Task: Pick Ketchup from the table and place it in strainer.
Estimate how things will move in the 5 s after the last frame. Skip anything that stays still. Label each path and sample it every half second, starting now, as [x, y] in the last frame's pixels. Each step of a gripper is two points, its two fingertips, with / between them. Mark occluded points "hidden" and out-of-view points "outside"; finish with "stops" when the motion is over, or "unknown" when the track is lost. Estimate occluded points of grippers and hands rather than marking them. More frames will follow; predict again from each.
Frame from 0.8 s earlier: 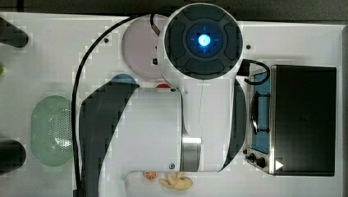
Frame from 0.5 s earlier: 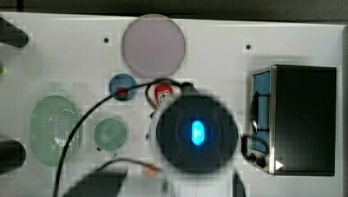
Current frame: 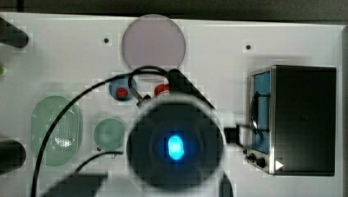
red ketchup bottle: [164, 100] [164, 100] [164, 100] [164, 100] [165, 100] [165, 99] [165, 96] [163, 85] [126, 98] [84, 114] [58, 117]
gripper: [181, 140]/[155, 111] [185, 119]/[159, 106] [188, 108]/[161, 107] [180, 106]/[156, 108] [176, 113]/[155, 117] [172, 115]/[157, 117] [175, 117]/[159, 119] [178, 105]/[157, 106] [136, 110]/[112, 110] [84, 131]/[63, 131] [55, 130]/[34, 130]

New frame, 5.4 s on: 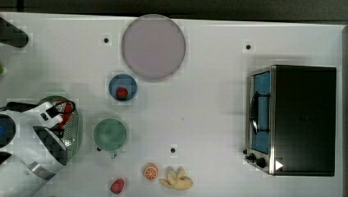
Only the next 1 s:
red ketchup bottle: [60, 119] [61, 126] [60, 128]
gripper: [57, 132]/[36, 129] [66, 134]/[40, 131] [83, 118]/[55, 111]

